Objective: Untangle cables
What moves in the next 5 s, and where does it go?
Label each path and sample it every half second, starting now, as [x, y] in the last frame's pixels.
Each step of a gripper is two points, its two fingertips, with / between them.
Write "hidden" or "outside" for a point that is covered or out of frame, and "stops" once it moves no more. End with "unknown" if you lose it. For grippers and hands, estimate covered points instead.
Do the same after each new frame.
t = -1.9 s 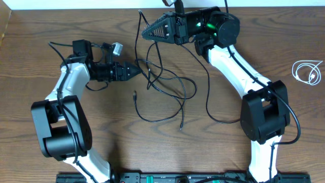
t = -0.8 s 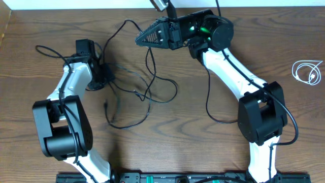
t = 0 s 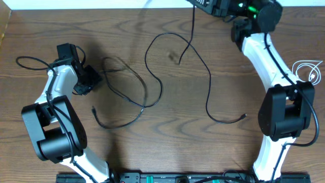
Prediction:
short black cable: [178, 23] [177, 47] [175, 56] [170, 54] [166, 54] [161, 55] stops
robot's left gripper: [92, 87]/[100, 80] [101, 81]/[110, 74] [106, 78]/[114, 72] stops
robot's right gripper: outside [175, 19]/[175, 19] [170, 37]/[170, 37] [171, 43]/[171, 43] [159, 46]/[161, 44] [151, 49]/[152, 48] [151, 39]/[161, 34] [163, 43]/[175, 38] [168, 47]/[182, 46] [171, 49]/[179, 50] [173, 49]/[177, 50]

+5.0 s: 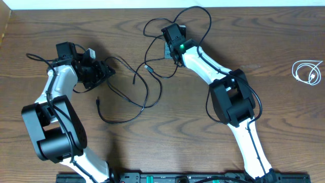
short black cable: [159, 54] [163, 50] [169, 45] [179, 46] [167, 61] [166, 63] [167, 62] [166, 62] [166, 62] [167, 62] [170, 62]
robot's right gripper: [173, 49]/[177, 50] [174, 47]/[174, 47] [176, 27]/[176, 27] [190, 27]/[190, 27] [164, 56]/[164, 56] [176, 58]/[177, 58] [181, 65]/[197, 65] [176, 63]/[198, 64] [165, 57]/[187, 57] [176, 62]/[191, 64] [183, 59]/[193, 61]

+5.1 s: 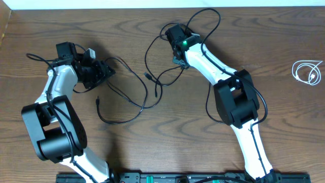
short black cable: [171, 62] [172, 60] [174, 59] [173, 61] [186, 45] [214, 38] [229, 54] [233, 61] [231, 63] [229, 62] [225, 61]
robot's right gripper: [184, 58]/[193, 61] [188, 59]/[189, 60] [189, 59]/[189, 59] [187, 56]/[187, 56] [199, 35]/[199, 35] [231, 17]/[231, 17] [264, 30]/[264, 30] [264, 46]/[264, 46] [248, 58]/[264, 66] [238, 56]/[260, 64] [243, 46]/[243, 46]

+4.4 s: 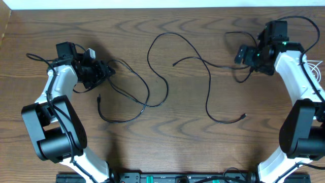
short black cable: [230, 62] [226, 61] [223, 61] [219, 60] [224, 60] [229, 60] [236, 61] [235, 62] [252, 64] [270, 66] [286, 71]
robot's right gripper: [236, 58]/[258, 66] [246, 43]/[256, 46] [223, 60]/[233, 58] [218, 72]/[232, 65] [222, 71]/[226, 70] [231, 57]/[231, 57] [256, 58]/[256, 58] [231, 67]/[236, 66] [228, 74]/[233, 72] [252, 73]/[252, 73] [277, 81]/[279, 82]

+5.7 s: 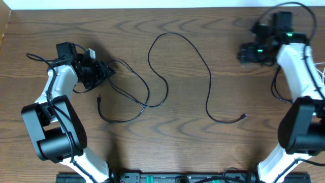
long black cable: [157, 86] [157, 86] [156, 87] [154, 88] [158, 88] [168, 88] [175, 89] [183, 89] [186, 89] [188, 89] [189, 88]
robot's right gripper: [232, 56]/[249, 55] [181, 68]/[199, 65] [153, 87]/[172, 84] [139, 94]/[158, 88] [152, 89]/[152, 89] [168, 80]/[168, 80] [181, 85]/[181, 85] [195, 86]/[195, 86] [197, 91]/[213, 86] [201, 92]/[213, 89] [201, 85]/[220, 83]

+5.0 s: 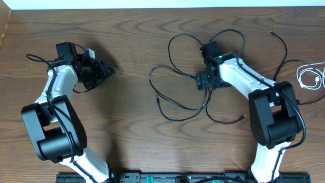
long black cable: [189, 88] [194, 85] [174, 70] [169, 61] [178, 83] [181, 100] [180, 104] [180, 105] [179, 104] [178, 102] [176, 100]
robot's right gripper: [201, 85]/[220, 83] [211, 83]/[211, 83] [180, 54]/[180, 54] [180, 33]/[180, 33] [188, 67]/[188, 67] [183, 102]/[192, 101] [183, 88]/[200, 80] [179, 96]/[194, 81] [182, 100]/[192, 85] [188, 91]/[188, 91] [188, 91]/[188, 91]

